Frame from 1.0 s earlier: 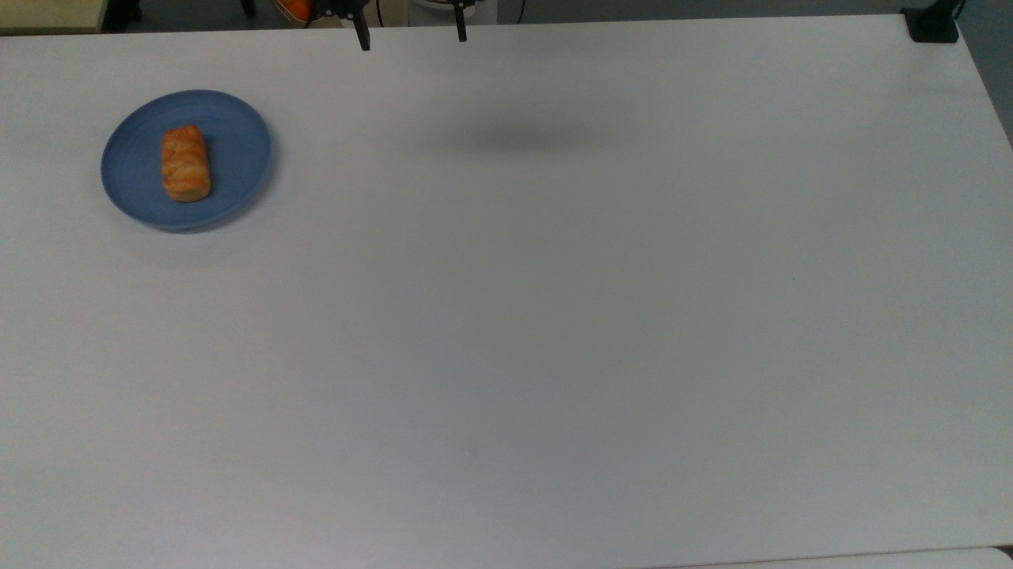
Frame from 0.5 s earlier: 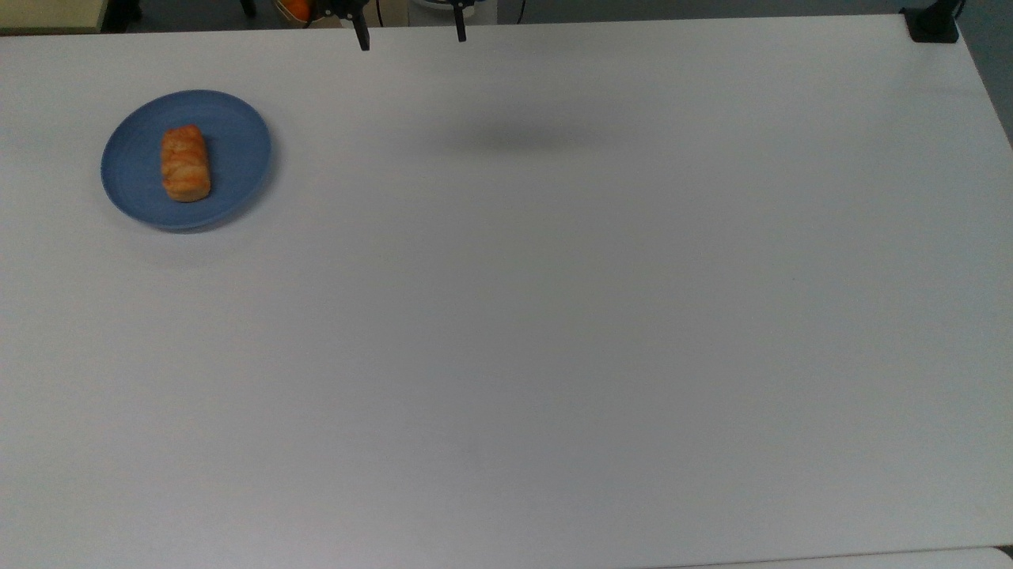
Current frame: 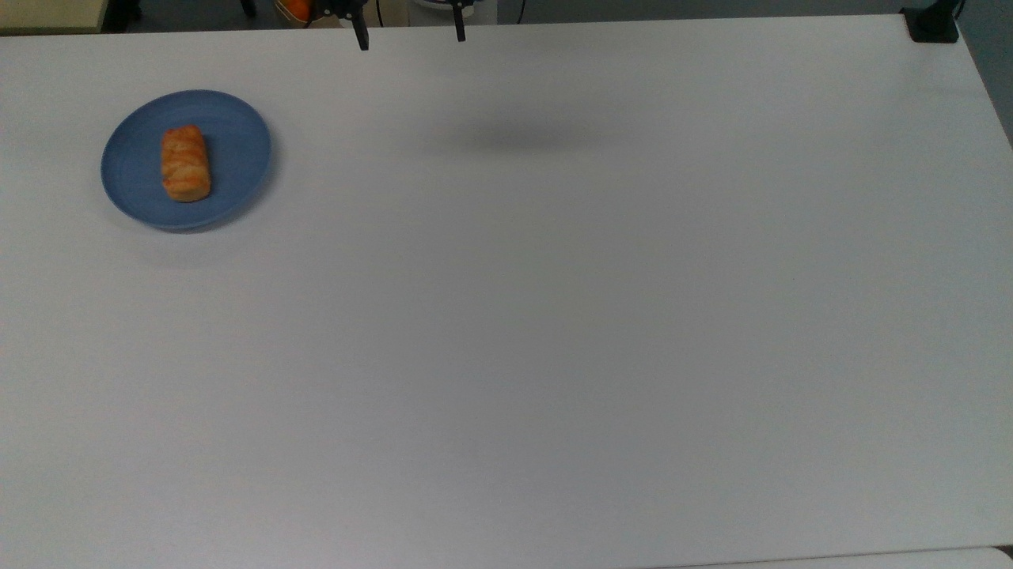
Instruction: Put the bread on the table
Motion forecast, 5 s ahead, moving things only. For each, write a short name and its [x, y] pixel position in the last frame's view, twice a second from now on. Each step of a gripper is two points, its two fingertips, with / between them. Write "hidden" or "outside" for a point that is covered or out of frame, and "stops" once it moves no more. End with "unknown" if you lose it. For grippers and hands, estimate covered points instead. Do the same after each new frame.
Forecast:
golden bread roll: [185, 163] [185, 163] [185, 163] [185, 163] [185, 163] [185, 163] [185, 163] [184, 164] [178, 159] [220, 71] [392, 23]
black robot gripper: [364, 49]/[461, 39] [361, 41]/[459, 33] [355, 45]/[451, 35] [300, 56]/[393, 34] [175, 58]/[263, 42] [121, 92]/[202, 82] [133, 140]/[205, 135] [157, 169]/[210, 163] [156, 166]/[204, 159] [197, 75]/[249, 68] [367, 29]/[420, 17]

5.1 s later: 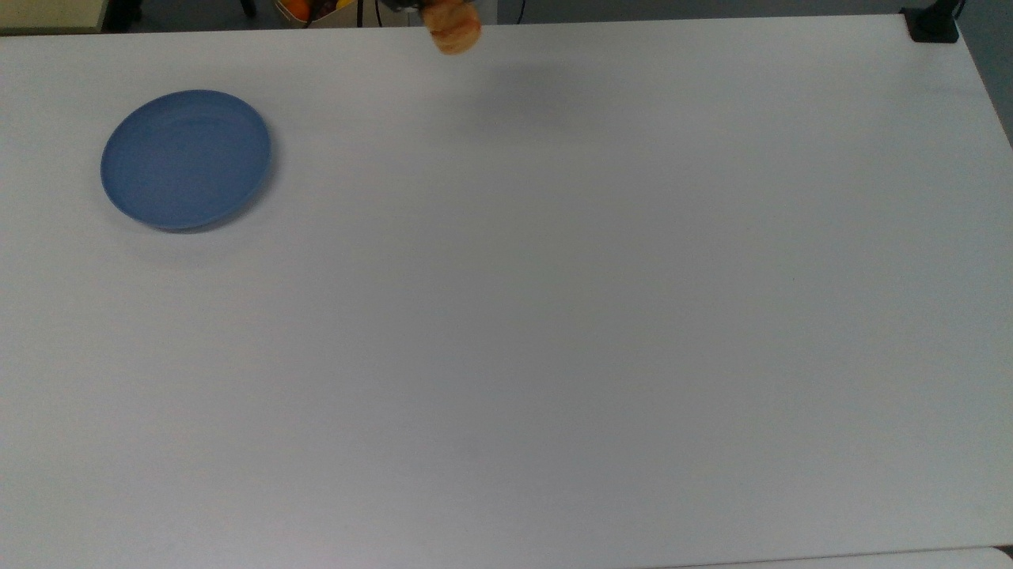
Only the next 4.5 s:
golden bread roll: [446, 14] [576, 33] [657, 83] [662, 118] [662, 126] stops
black robot gripper: [421, 21]/[473, 8] [552, 38]/[602, 25] [635, 88]/[681, 75] [639, 125]/[683, 111] [631, 135]/[688, 124] [614, 106]/[686, 98] [595, 76]/[674, 73] outside outside [369, 27]/[467, 21]

